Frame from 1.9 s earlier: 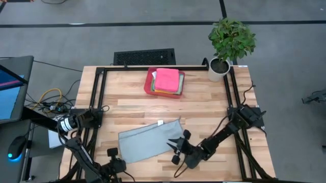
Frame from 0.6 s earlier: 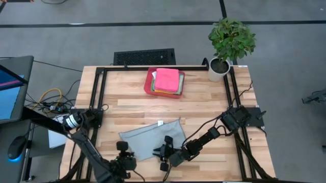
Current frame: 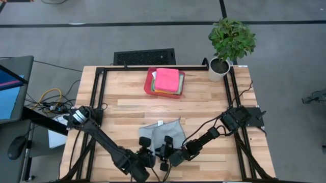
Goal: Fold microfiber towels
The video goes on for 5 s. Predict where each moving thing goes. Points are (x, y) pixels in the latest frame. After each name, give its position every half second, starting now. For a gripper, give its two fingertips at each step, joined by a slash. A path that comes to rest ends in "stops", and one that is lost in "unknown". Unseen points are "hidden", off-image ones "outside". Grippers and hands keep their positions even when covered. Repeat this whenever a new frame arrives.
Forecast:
robot's left gripper: (152, 152)/(152, 152) (154, 152)/(154, 152) (156, 149)/(155, 153) (156, 147)/(156, 154) (150, 153)/(151, 161) (148, 154)/(149, 160) (149, 149)/(151, 155) stops
robot's right gripper: (153, 154)/(154, 150) (153, 154)/(154, 150) (153, 154)/(154, 150) (153, 154)/(154, 150) (153, 153)/(153, 149) (153, 147)/(154, 143) (155, 144)/(156, 140) (160, 137)/(161, 133) (158, 138)/(160, 135) (158, 150)/(159, 146) (158, 147)/(160, 144)

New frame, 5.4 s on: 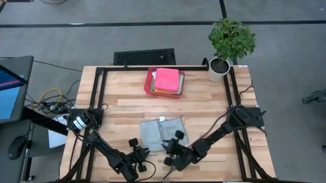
gray microfiber towel: (164, 134) (164, 134) (164, 135) (163, 135) (163, 135) (162, 136) (159, 136) (156, 136) (154, 137) stops
robot's left gripper: (148, 149)/(149, 151) (152, 152)/(153, 155) (160, 148)/(161, 154) (161, 148)/(162, 154) (158, 146)/(159, 152) (161, 146)/(162, 152) (155, 146)/(156, 151) (146, 146)/(148, 150) stops
robot's right gripper: (161, 144)/(163, 141) (182, 143)/(185, 138) (189, 142)/(196, 137) (186, 141)/(192, 137) (185, 140)/(188, 137) (181, 140)/(182, 139) (168, 138)/(168, 137) (160, 141)/(161, 141) (159, 143)/(159, 142) (152, 150)/(152, 149) (149, 151)/(149, 150)

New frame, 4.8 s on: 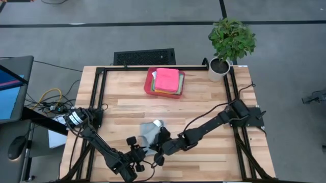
robot's left gripper: (146, 146)/(147, 149) (146, 148)/(146, 151) (143, 150)/(144, 153) (138, 141)/(139, 144) (142, 138)/(143, 145) (139, 136)/(140, 144) (142, 130)/(143, 138) (143, 127)/(144, 133) (145, 123)/(145, 124) (143, 124)/(144, 127) (140, 127)/(141, 134)
robot's right gripper: (150, 148)/(150, 148) (148, 151)/(149, 150) (147, 152)/(148, 146) (152, 144)/(154, 137) (154, 147)/(156, 140) (155, 149)/(156, 141) (155, 148)/(157, 141) (155, 148)/(157, 141) (156, 147)/(157, 142) (158, 148)/(159, 142) (163, 154)/(164, 146)

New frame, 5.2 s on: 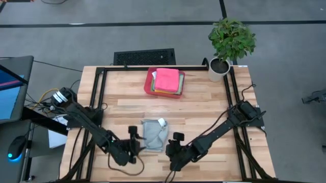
robot's left gripper: (147, 138)/(147, 145) (148, 145)/(147, 152) (147, 142)/(146, 148) (148, 147)/(148, 147) (146, 146)/(146, 146) stops
robot's right gripper: (167, 154)/(168, 147) (168, 157)/(168, 149) (168, 157)/(169, 150) (168, 157)/(169, 151) (167, 156)/(168, 149) (162, 146)/(162, 139) (159, 142)/(159, 136) (159, 141)/(160, 135) (160, 140)/(161, 134) (159, 135)/(159, 135) (153, 131)/(153, 131)

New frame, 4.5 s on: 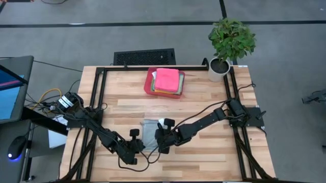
robot's left gripper: (145, 147)/(145, 147) (145, 147)/(145, 147) (145, 147)/(145, 147) (145, 147)/(145, 147) (146, 149)/(146, 149) (145, 150)/(145, 150) (142, 150)/(142, 150) (141, 151)/(141, 151) (139, 151)/(139, 151) (139, 142)/(140, 142) (146, 142)/(146, 142)
robot's right gripper: (159, 135)/(159, 135) (153, 131)/(153, 131) (146, 130)/(146, 129) (144, 130)/(145, 125) (154, 139)/(156, 131) (156, 142)/(157, 136) (156, 145)/(157, 140) (155, 147)/(156, 143) (154, 146)/(155, 143) stops

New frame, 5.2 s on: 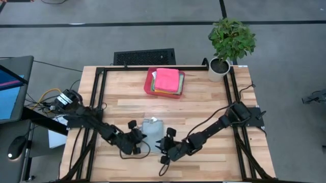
gray microfiber towel: (151, 136) (151, 135) (151, 135) (151, 133) (155, 135) (160, 139) (165, 142) (169, 144) (171, 145) stops
robot's left gripper: (147, 137)/(147, 137) (144, 131)/(144, 131) (143, 131)/(143, 131) (143, 132)/(143, 132) (148, 137)/(148, 137) (153, 125)/(153, 128) (157, 122)/(160, 129) (157, 127)/(159, 135) (158, 132)/(158, 134) (160, 132)/(160, 132) (159, 137)/(160, 137)
robot's right gripper: (155, 146)/(156, 142) (158, 156)/(158, 151) (155, 156)/(154, 147) (156, 146)/(157, 141) (164, 147)/(164, 146) (171, 155)/(170, 151) (176, 160)/(176, 152) (182, 160)/(183, 152) (184, 158)/(185, 150) (185, 154)/(189, 145) (182, 154)/(182, 153)

